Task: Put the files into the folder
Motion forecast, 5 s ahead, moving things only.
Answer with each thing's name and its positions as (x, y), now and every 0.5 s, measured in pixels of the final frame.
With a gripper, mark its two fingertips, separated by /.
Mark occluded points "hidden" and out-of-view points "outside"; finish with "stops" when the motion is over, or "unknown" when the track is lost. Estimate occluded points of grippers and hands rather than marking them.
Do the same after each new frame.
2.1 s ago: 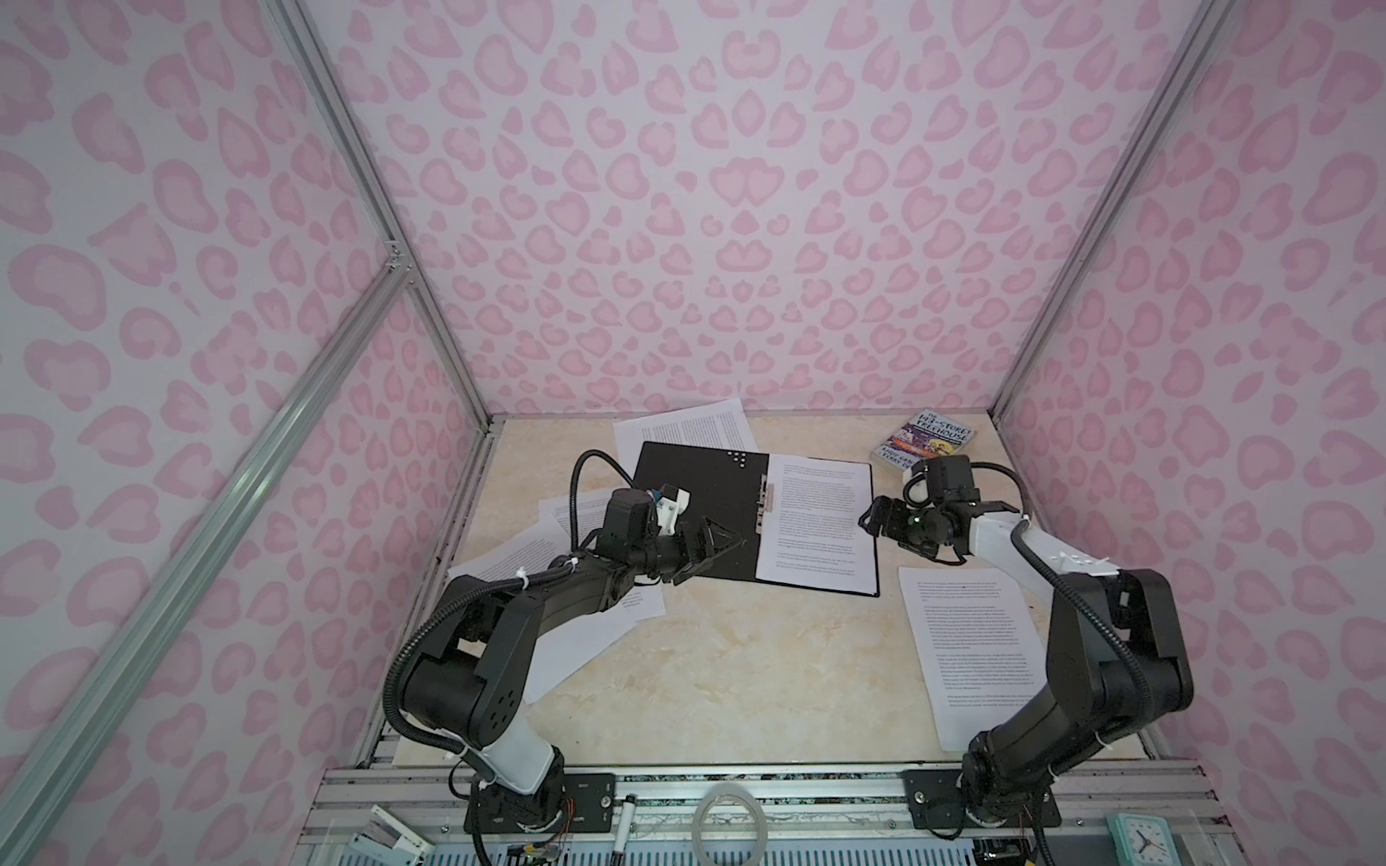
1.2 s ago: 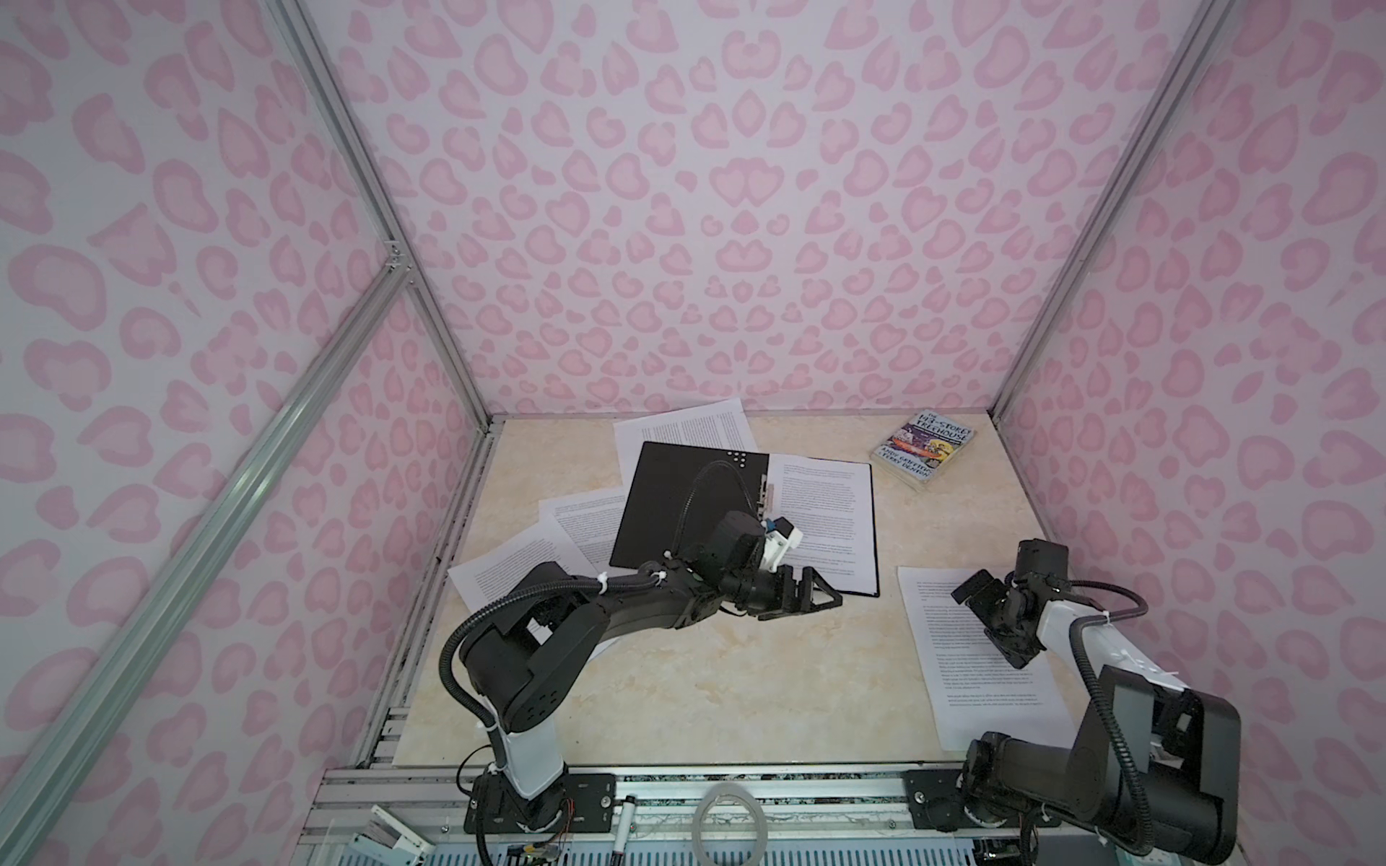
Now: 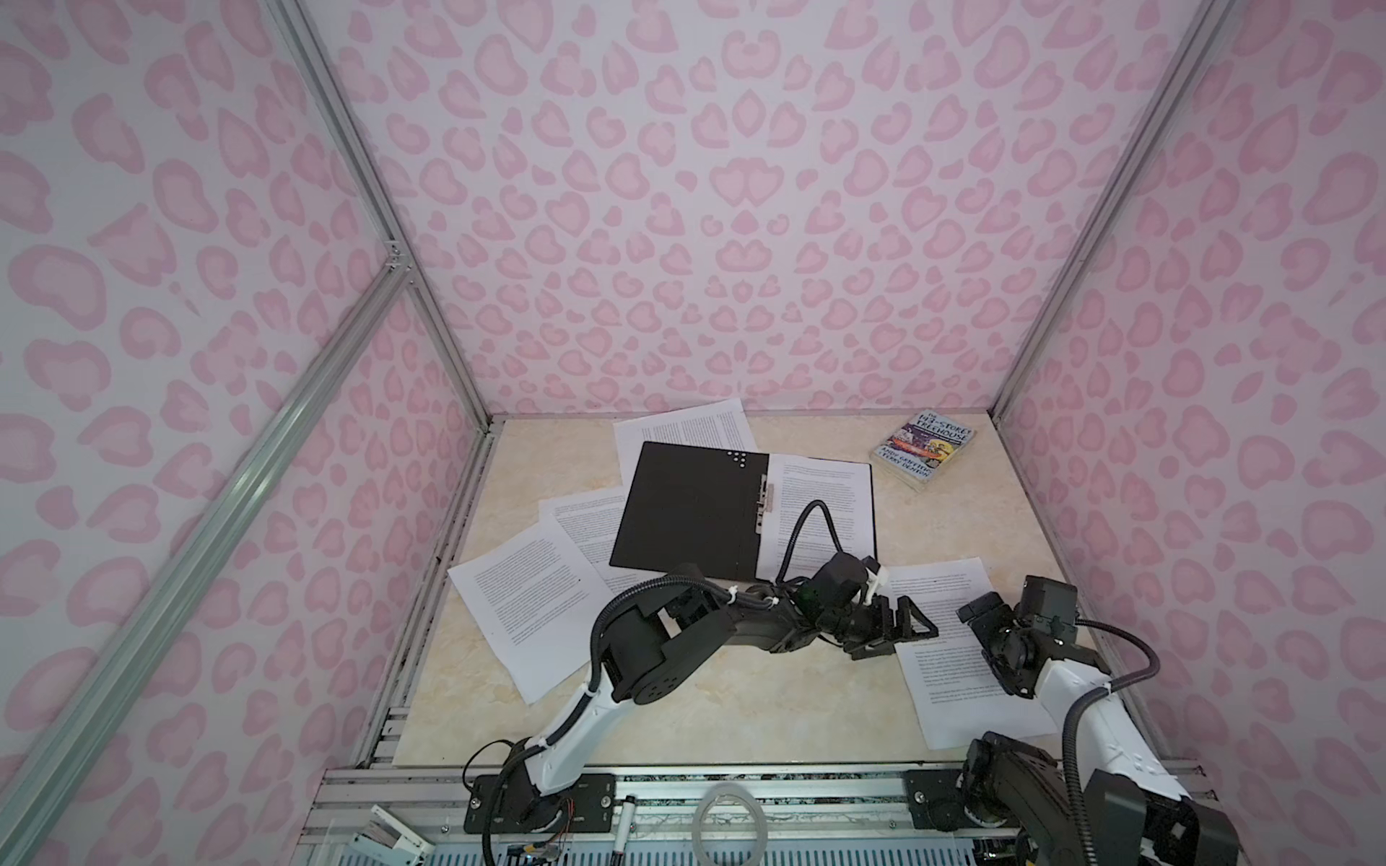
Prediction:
printed paper sheet: (964, 649) (976, 641) (981, 635) (930, 582) (858, 523) (771, 512) (738, 531) (736, 533) (736, 533) (747, 527) (767, 523)
robot's left gripper: (898, 646)/(937, 632) (920, 624)/(926, 622) (942, 614)/(943, 614) (913, 584)/(914, 584) (823, 488)/(824, 487) (715, 515)/(715, 514) (693, 532)/(693, 531) (690, 542)/(691, 541) (691, 541)/(692, 540) (687, 540)/(697, 528) (677, 505)/(698, 482)
robot's right gripper: (966, 612)/(997, 661) (964, 608)/(993, 657) (982, 553)/(1016, 594) (984, 527)/(1015, 565) (956, 500)/(986, 526) (856, 499)/(893, 513) (793, 501)/(825, 510) (765, 509)/(790, 512) (764, 518)/(774, 520) (772, 514)/(772, 515) (870, 519)/(870, 520)

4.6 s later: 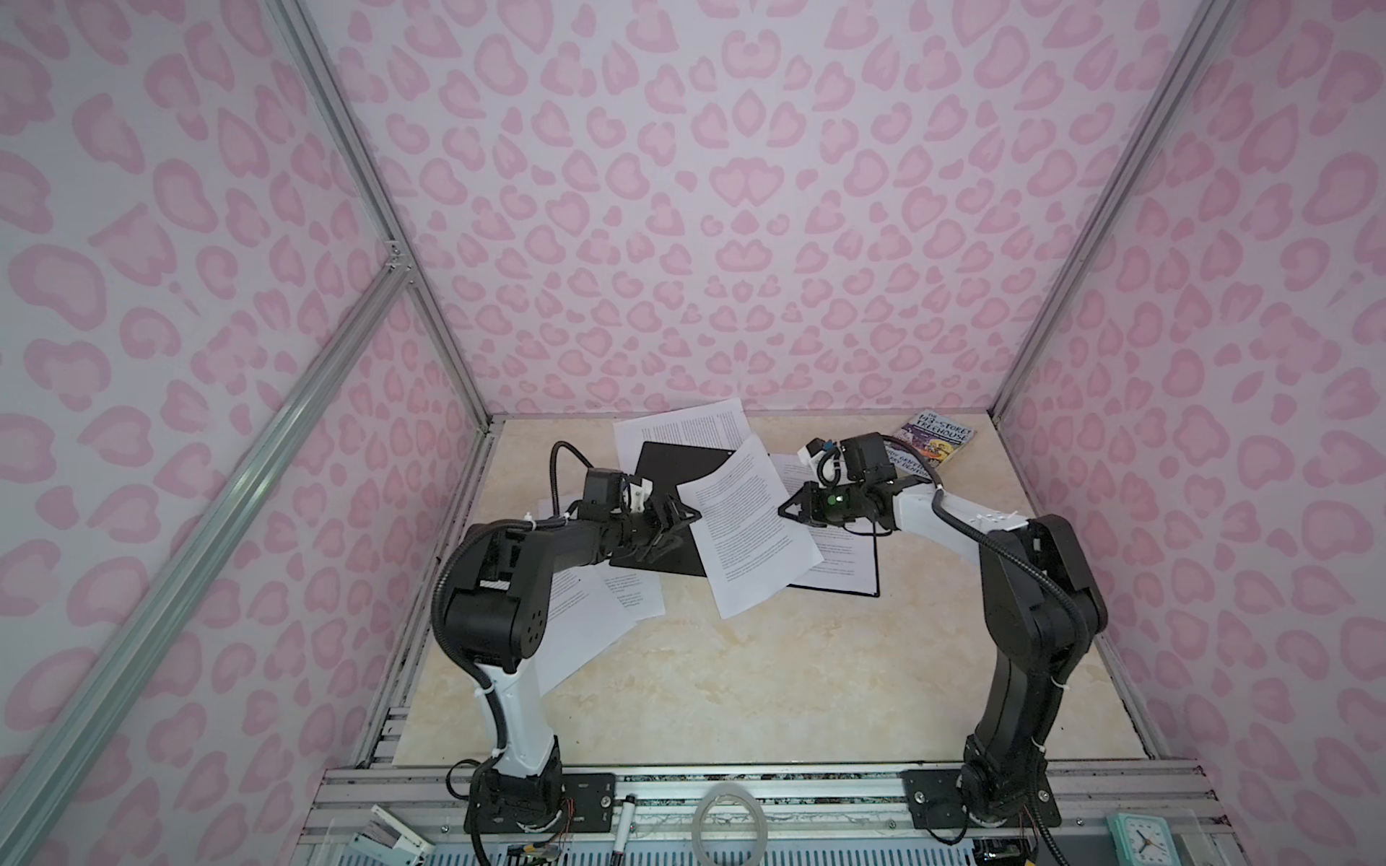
printed paper sheet: (749, 526) (771, 522) (793, 519) (814, 515) stops
printed paper sheet: (541, 602) (541, 602) (541, 602) (541, 602) (541, 602) (541, 602) (541, 602) (541, 602) (541, 602) (555, 584) (574, 582)
robot's left gripper: (682, 537)/(701, 512) (673, 511)/(696, 489) (638, 538)/(678, 529) (631, 548)/(672, 538) (630, 549)/(672, 539) (629, 549)/(671, 539) (628, 550)/(670, 539) (608, 561)/(654, 544) (547, 655)/(584, 609) (568, 621)/(606, 583) (593, 613)/(633, 581)
robot's right gripper: (781, 511)/(782, 511) (872, 520)/(872, 521) (848, 503)/(849, 504) (844, 505)/(845, 506) (845, 511)/(845, 512) (843, 511)/(844, 512) (841, 510)/(841, 510) (841, 511)/(862, 526) (819, 517)/(856, 524) (764, 542)/(797, 541) (735, 552)/(766, 548)

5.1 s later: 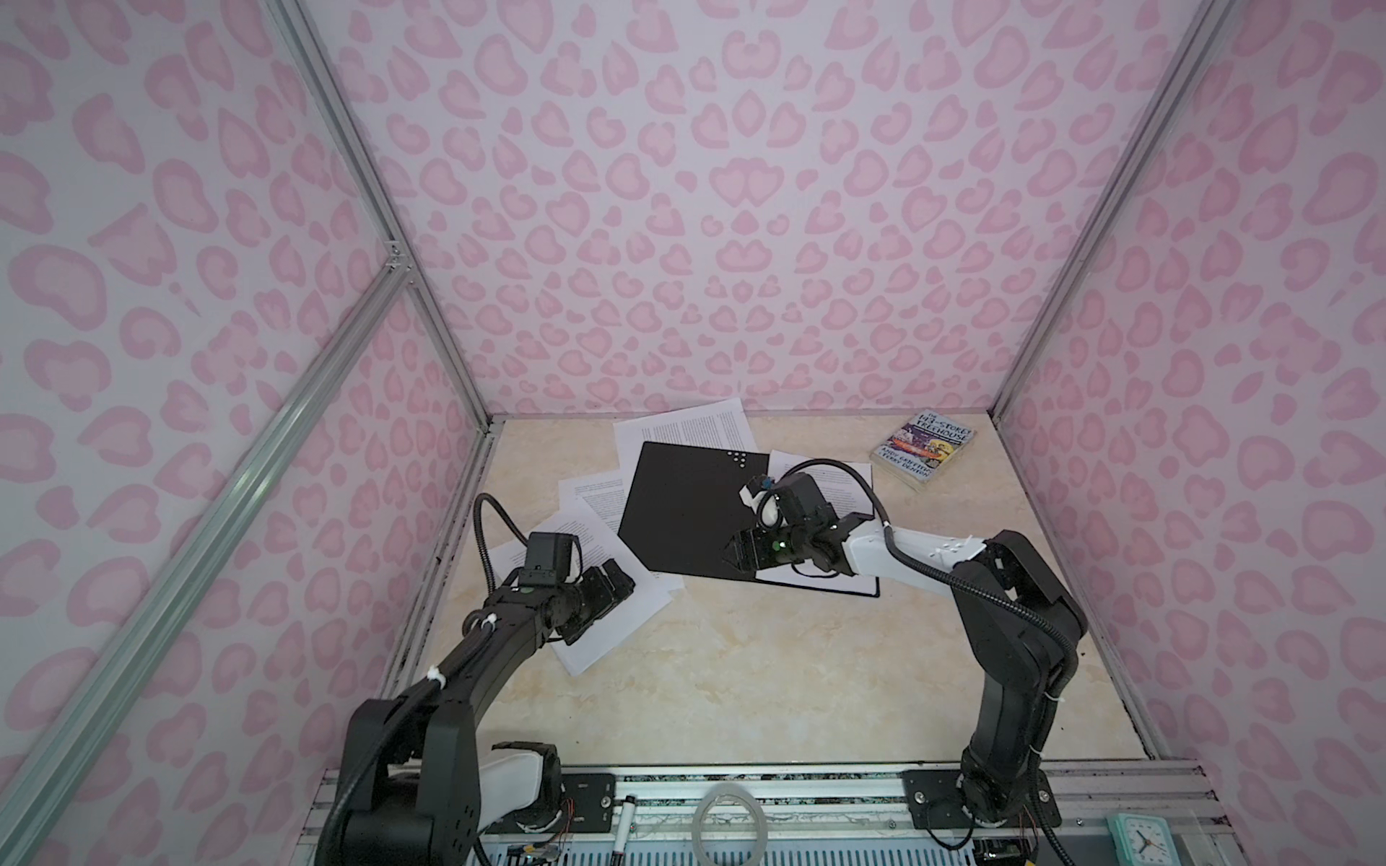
printed paper sheet: (578, 585) (578, 585) (578, 578) (569, 578) (565, 578) (557, 568) (552, 556) (715, 487) (784, 479) (785, 508) (760, 515)
robot's left gripper: (592, 613)/(631, 580) (542, 657)/(568, 606) (551, 635)/(569, 590) (555, 634)/(569, 594) (553, 652)/(562, 623) (556, 640)/(556, 639) (530, 544)/(531, 542) (712, 446)/(713, 445) (789, 450)/(791, 449) (722, 541)/(723, 540) (706, 555)/(707, 554)
robot's right gripper: (720, 555)/(749, 548) (651, 583)/(670, 573) (635, 603)/(651, 593) (629, 604)/(643, 596) (632, 602)/(645, 595) (633, 602)/(645, 595) (688, 523)/(721, 519) (819, 506)/(855, 517) (884, 505)/(919, 526) (835, 519)/(871, 531) (795, 531)/(828, 541)

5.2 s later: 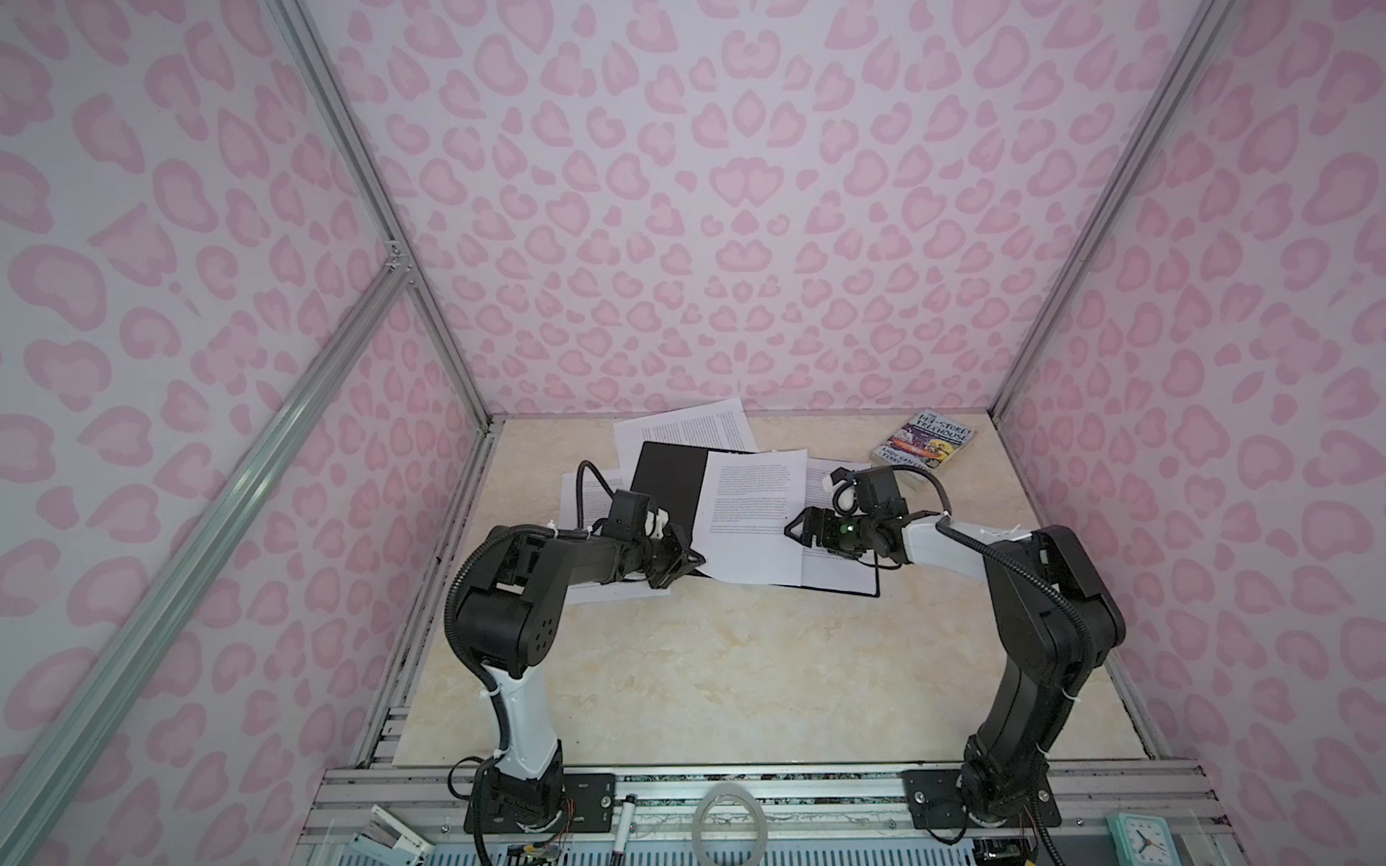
printed paper sheet: (749, 517) (760, 515) (781, 516) (826, 527) stops
robot's left gripper: (704, 559)/(705, 558) (706, 563)/(707, 562) (698, 558)/(723, 532) (705, 546)/(730, 527) (706, 548)/(731, 529) (707, 550)/(732, 530) (707, 551)/(732, 530) (659, 536)/(688, 513) (543, 605)/(574, 562) (547, 613)/(570, 571) (554, 600)/(575, 560)
robot's right gripper: (786, 531)/(815, 540) (780, 528)/(789, 532) (821, 522)/(822, 522) (856, 536)/(856, 536) (847, 525)/(847, 525) (843, 519)/(844, 519) (838, 518)/(845, 520) (852, 511)/(887, 519) (768, 515)/(800, 512) (695, 544)/(719, 538) (686, 556)/(708, 550)

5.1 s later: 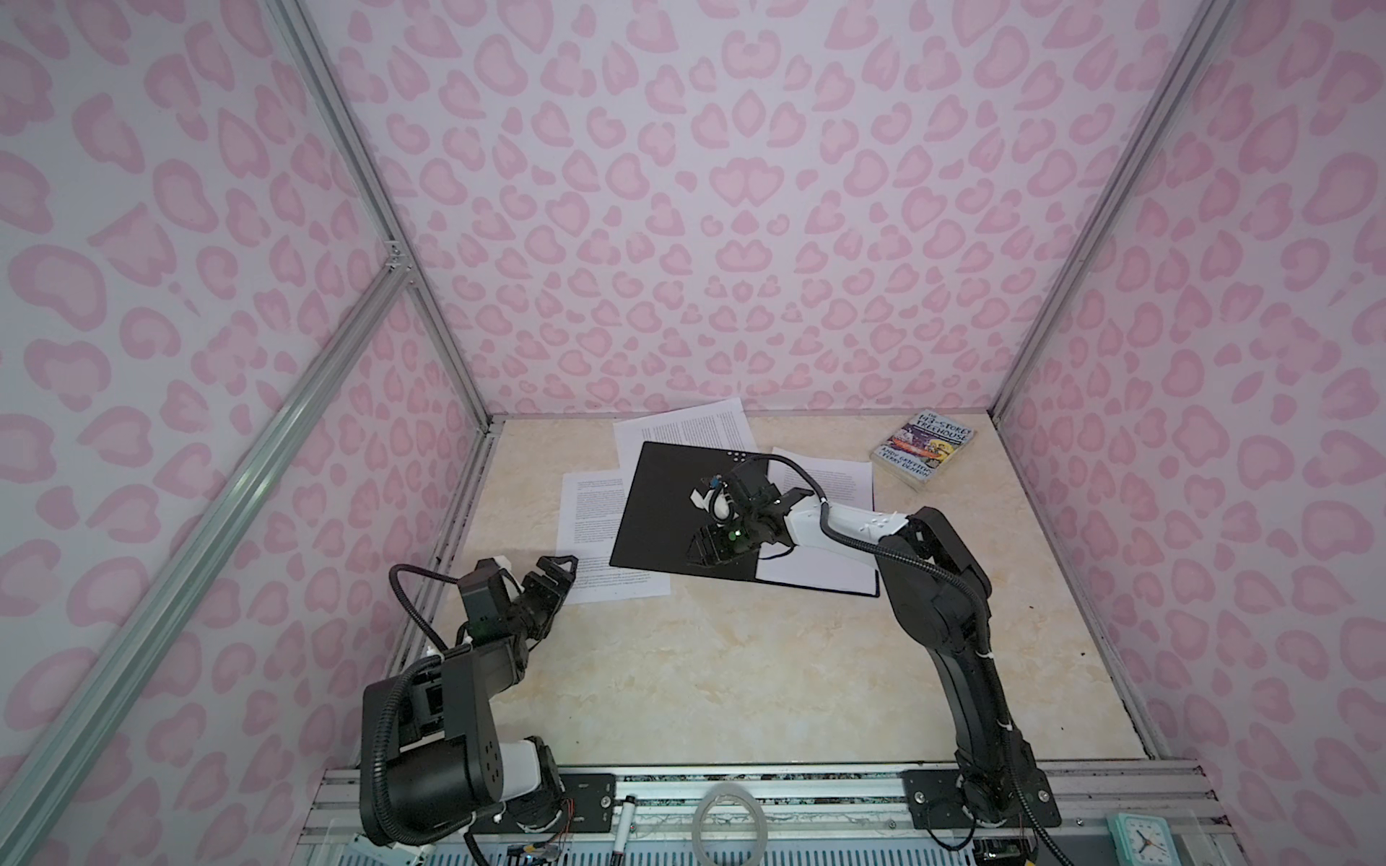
printed paper sheet: (613, 535) (609, 534) (602, 534) (596, 533) (586, 528) (602, 519) (720, 481) (802, 447) (785, 464) (745, 514) (741, 521)
robot's left gripper: (557, 597)/(576, 559) (563, 594)/(572, 574) (565, 593)/(568, 587) (557, 560)/(557, 559) (540, 533)/(541, 532) (599, 494)/(600, 494) (733, 437)/(735, 437) (815, 377)/(816, 376) (727, 455)/(728, 454) (678, 539)/(679, 538) (670, 559)/(671, 558)
robot's right gripper: (685, 559)/(706, 553) (683, 559)/(703, 554) (684, 556)/(705, 551) (708, 527)/(732, 523) (771, 512)/(798, 513) (839, 518)/(867, 527) (869, 529)/(894, 544) (873, 528)/(897, 544) (870, 531)/(894, 547) (822, 528)/(848, 539) (782, 528)/(804, 539)

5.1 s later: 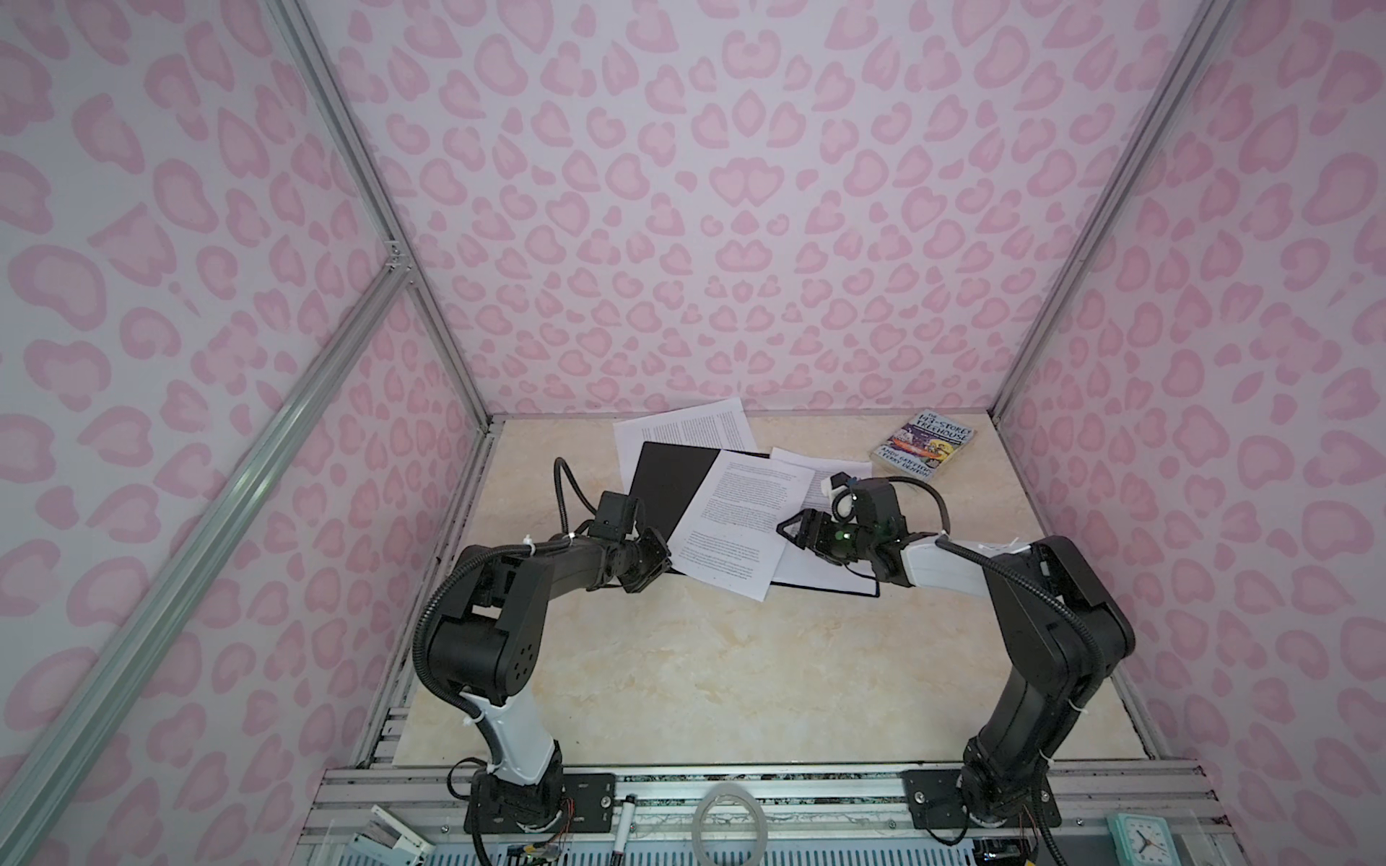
printed paper sheet: (741, 522) (741, 522) (776, 521) (811, 520) (832, 520) (829, 518) stops
robot's left gripper: (669, 561)/(670, 560) (671, 561)/(672, 560) (673, 561)/(674, 560) (667, 540)/(698, 520) (672, 538)/(703, 519) (679, 538)/(710, 520) (694, 538)/(725, 522) stops
robot's right gripper: (778, 528)/(800, 539) (759, 523)/(775, 533) (766, 527)/(768, 528) (806, 509)/(807, 509) (875, 531)/(876, 531) (859, 518)/(860, 518) (850, 517)/(851, 517) stops

